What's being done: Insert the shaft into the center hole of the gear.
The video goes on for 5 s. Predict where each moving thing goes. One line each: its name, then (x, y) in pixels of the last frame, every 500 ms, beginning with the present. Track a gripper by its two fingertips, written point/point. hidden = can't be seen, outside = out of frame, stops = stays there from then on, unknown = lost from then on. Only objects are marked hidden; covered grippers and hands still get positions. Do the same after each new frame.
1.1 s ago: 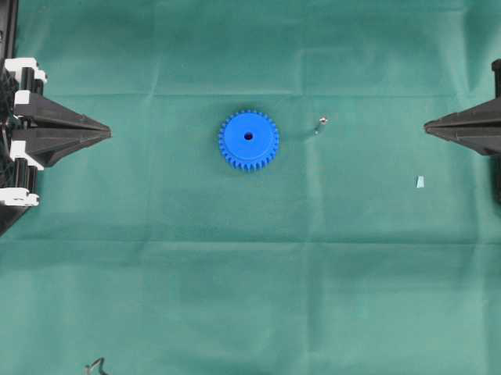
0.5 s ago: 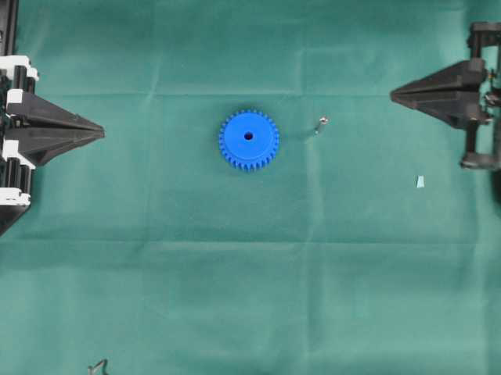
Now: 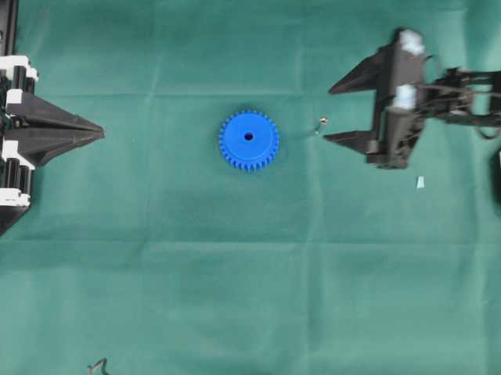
small metal shaft: (322, 124) (322, 124) (322, 124) (320, 121) (315, 114) hidden hidden hidden hidden hidden hidden
right gripper: (328, 91)/(323, 138) (319, 104)/(314, 145) (317, 112)/(315, 135) (314, 113)/(313, 123) (309, 105)/(308, 114) (283, 106)/(282, 115) (244, 112)/(243, 122) (240, 118)/(239, 128) stops

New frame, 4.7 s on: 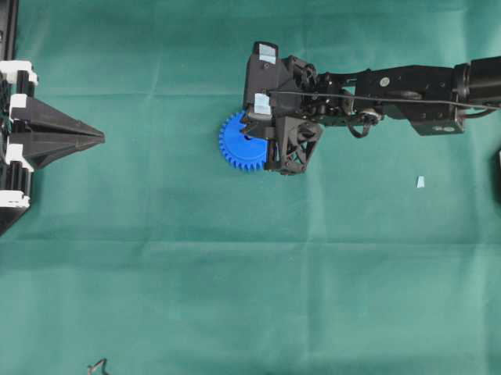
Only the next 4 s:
right gripper: (240, 121)/(240, 131) (238, 118)/(237, 128) (239, 121)/(238, 130) (243, 127)/(242, 136) (243, 130)/(242, 139) (243, 125)/(241, 143) (245, 112)/(241, 151) (243, 93)/(240, 140) (276, 88)/(275, 138)

